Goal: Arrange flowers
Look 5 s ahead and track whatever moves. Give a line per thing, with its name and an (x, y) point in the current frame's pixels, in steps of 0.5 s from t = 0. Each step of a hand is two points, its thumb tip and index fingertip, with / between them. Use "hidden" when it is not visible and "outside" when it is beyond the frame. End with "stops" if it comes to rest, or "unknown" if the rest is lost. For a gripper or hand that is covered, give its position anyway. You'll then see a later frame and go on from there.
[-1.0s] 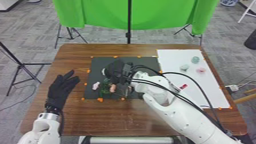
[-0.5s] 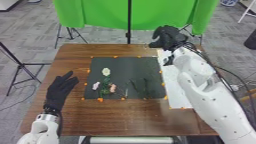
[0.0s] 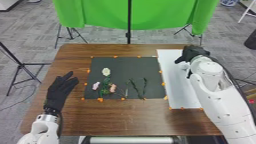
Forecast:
light blue flower: (184, 68) hidden hidden (134, 61) hidden hidden (123, 82) stops
right hand: (175, 62)/(183, 55) (181, 71)/(183, 66) (168, 65)/(170, 62) (129, 66)/(130, 61) (120, 80)/(120, 75) (120, 77)/(122, 71) (121, 75)/(124, 68) (148, 70)/(153, 63) (192, 64)/(201, 58) (201, 73)/(203, 69) (181, 75)/(182, 70)

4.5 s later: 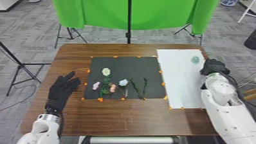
round teal flower: (195, 60) (195, 60) (195, 60) (195, 60) hidden hidden hidden hidden hidden (174, 64) (163, 74)
right hand: (201, 73)/(203, 69) (181, 75)/(182, 70) (160, 76)/(161, 71) (140, 77)/(140, 72) (151, 67)/(153, 60) (162, 57)/(166, 48) (169, 52)/(174, 43) (172, 56)/(176, 48) (175, 60)/(178, 54) (172, 67)/(174, 61) (161, 77)/(162, 71)

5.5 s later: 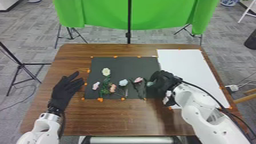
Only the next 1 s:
left hand: (84, 82)/(78, 72) (83, 79)/(78, 68) (82, 76)/(77, 65)
right hand: (149, 88)/(150, 81) (169, 74)/(171, 64) (190, 61)/(191, 47)

